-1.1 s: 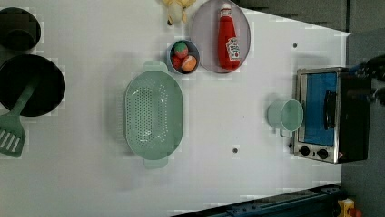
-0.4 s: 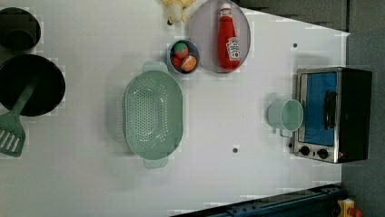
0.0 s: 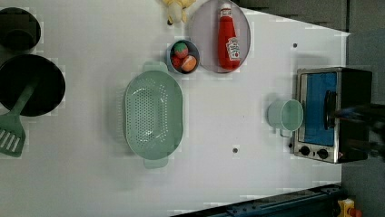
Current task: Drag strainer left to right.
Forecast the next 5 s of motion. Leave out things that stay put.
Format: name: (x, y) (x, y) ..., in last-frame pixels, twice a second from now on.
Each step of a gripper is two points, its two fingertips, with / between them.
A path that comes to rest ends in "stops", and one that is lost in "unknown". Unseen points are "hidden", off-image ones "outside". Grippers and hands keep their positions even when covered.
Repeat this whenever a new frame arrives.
green oval strainer: (153, 114) (153, 114) (153, 115) (155, 115) (162, 115) (170, 114) (183, 114) (212, 109) (232, 106) (247, 108) (253, 110)
black robot gripper: (331, 114)/(345, 143) (213, 122)/(231, 150) (161, 122)/(173, 153) (160, 116)/(167, 145) (168, 111)/(173, 140) (178, 107)/(182, 136) (191, 105)/(194, 133) (217, 101)/(219, 127) (236, 100)/(237, 125) (250, 102)/(252, 126) (258, 102)/(262, 126)

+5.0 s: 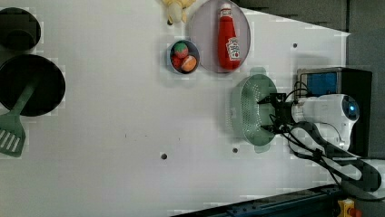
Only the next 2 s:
black robot gripper: (257, 103)/(260, 126) (268, 99)/(280, 121) (323, 99)/(336, 125) (358, 113)/(368, 139) (377, 120)/(383, 146)

